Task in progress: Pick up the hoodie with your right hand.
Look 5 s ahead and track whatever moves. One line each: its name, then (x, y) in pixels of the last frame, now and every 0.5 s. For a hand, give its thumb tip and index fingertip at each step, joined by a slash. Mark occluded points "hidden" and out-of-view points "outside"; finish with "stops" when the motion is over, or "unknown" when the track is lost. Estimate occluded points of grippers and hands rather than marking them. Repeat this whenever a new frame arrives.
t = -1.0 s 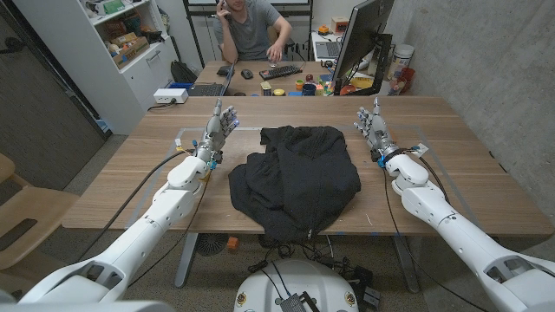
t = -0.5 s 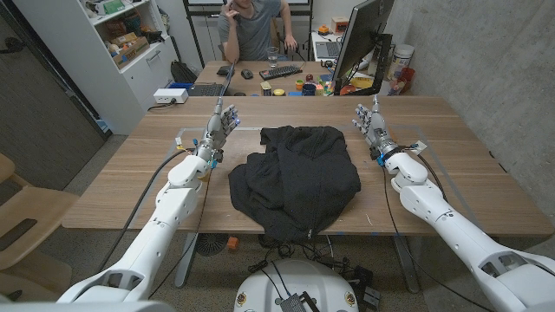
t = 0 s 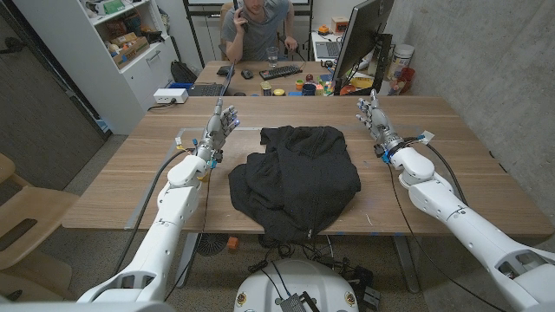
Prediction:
black hoodie: (297, 181) (297, 181) (297, 181) (297, 181) (297, 181) (297, 181) (296, 182) (301, 183) (308, 181) (314, 175) (319, 165)
right robot hand: (374, 90)/(360, 99) (361, 92)/(353, 99) (341, 101)/(335, 100) (322, 122)/(309, 107) (281, 141)/(284, 124) (270, 164)/(268, 142) (263, 185)/(258, 159) (277, 180)/(266, 167) (288, 171)/(272, 164) (294, 154)/(278, 146) (300, 133)/(283, 125)

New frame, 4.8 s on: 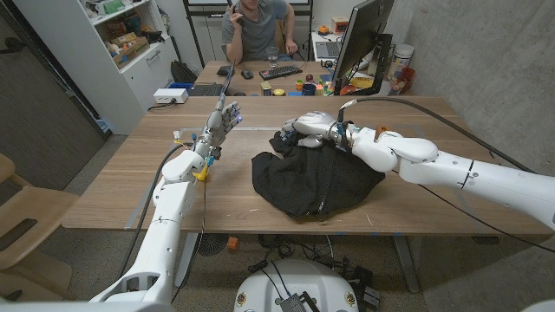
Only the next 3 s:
black hoodie: (317, 172) (321, 156) (324, 141) (327, 123) (332, 110) (334, 106) (335, 106)
right robot hand: (298, 143)/(282, 134) (303, 119)/(286, 110) (308, 95)/(290, 85) (312, 70)/(292, 60) (315, 52)/(294, 42) (316, 46)/(295, 37) (317, 46)/(296, 37)

